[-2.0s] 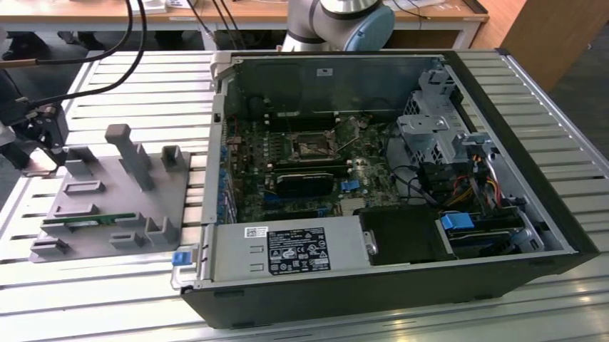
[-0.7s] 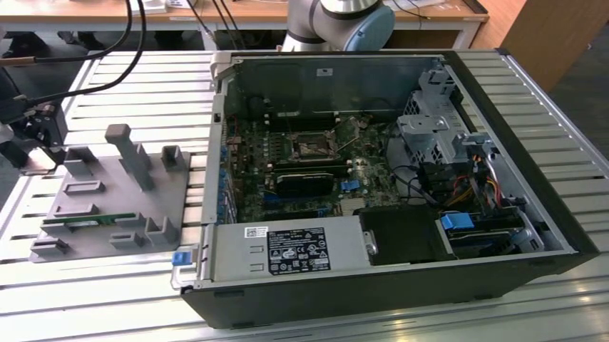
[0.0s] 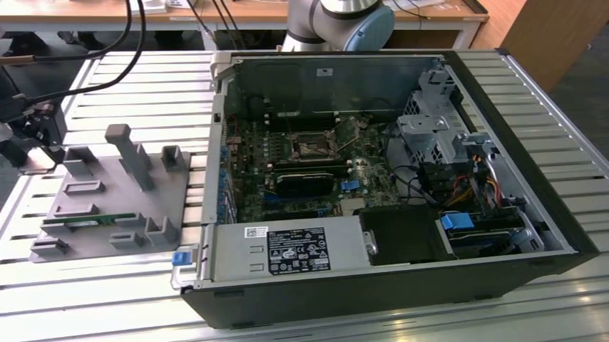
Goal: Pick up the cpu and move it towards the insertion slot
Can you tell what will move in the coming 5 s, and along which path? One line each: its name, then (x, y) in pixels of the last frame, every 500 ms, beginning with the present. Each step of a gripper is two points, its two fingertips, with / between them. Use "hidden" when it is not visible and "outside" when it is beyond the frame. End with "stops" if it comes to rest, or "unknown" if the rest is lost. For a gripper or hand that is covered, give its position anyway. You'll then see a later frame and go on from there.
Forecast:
square silver CPU: (39, 161) (38, 159) (36, 157) (35, 155) (34, 154) (34, 153) (33, 152) (31, 151) (30, 150) stops
gripper: (57, 159)/(24, 161) (56, 158)/(23, 160) (53, 154)/(20, 157) (52, 153)/(18, 156) (52, 153)/(18, 155) (51, 152)/(17, 154) (50, 151)/(16, 153) (50, 150)/(15, 152) (49, 149)/(14, 151) stops

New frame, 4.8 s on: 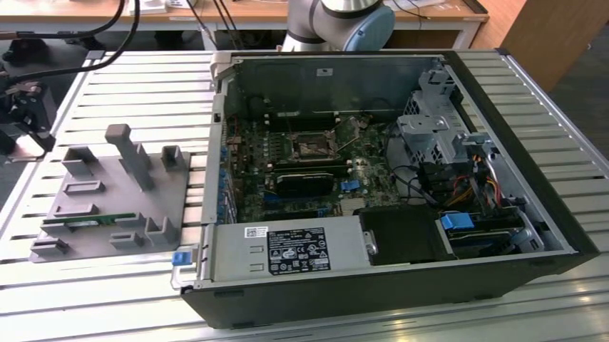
square silver CPU: (27, 147) (25, 146) (23, 143) (20, 141) (17, 137) (14, 134) (11, 131) (8, 128) (5, 124) hidden hidden
gripper: (46, 146)/(11, 148) (45, 145)/(10, 147) (43, 141)/(7, 144) (40, 138)/(4, 141) (37, 135)/(1, 138) (35, 132)/outside (33, 129)/outside (30, 126)/outside (27, 123)/outside (24, 119)/outside (20, 114)/outside

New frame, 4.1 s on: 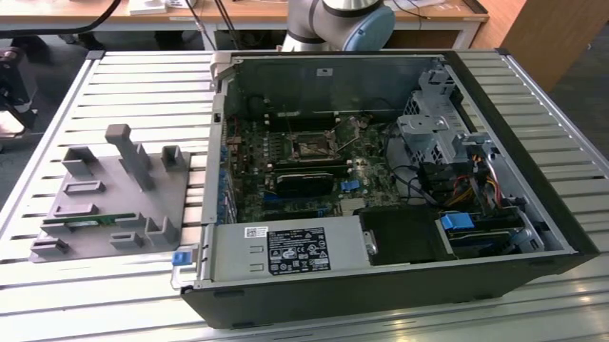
square silver CPU: (5, 123) hidden hidden hidden hidden hidden (0, 96) (3, 95) (9, 94) (18, 94) (27, 94)
gripper: (26, 122)/outside (23, 118)/outside (19, 113)/outside (14, 108)/outside (9, 102)/outside (4, 94)/outside (8, 93)/outside (20, 92)/outside (29, 92)/outside (40, 92)/outside (49, 92)/(9, 93)

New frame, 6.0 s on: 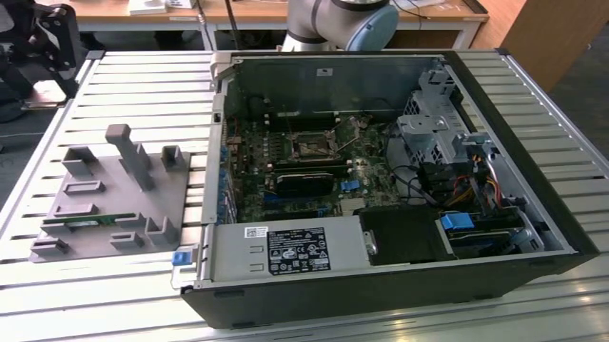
square silver CPU: (46, 93) (53, 93) (61, 92) (67, 92) (73, 92) (77, 92) (83, 91) (86, 91) (90, 90) (93, 90) (95, 90)
gripper: (67, 91)/(27, 93) (74, 91)/(34, 93) (82, 91)/(42, 92) (87, 91)/(48, 92) (92, 91)/(53, 92) (97, 90)/(58, 92) (103, 90)/(63, 92) (106, 90)/(67, 92) (110, 90)/(71, 92) (113, 90)/(74, 91) (116, 90)/(78, 91)

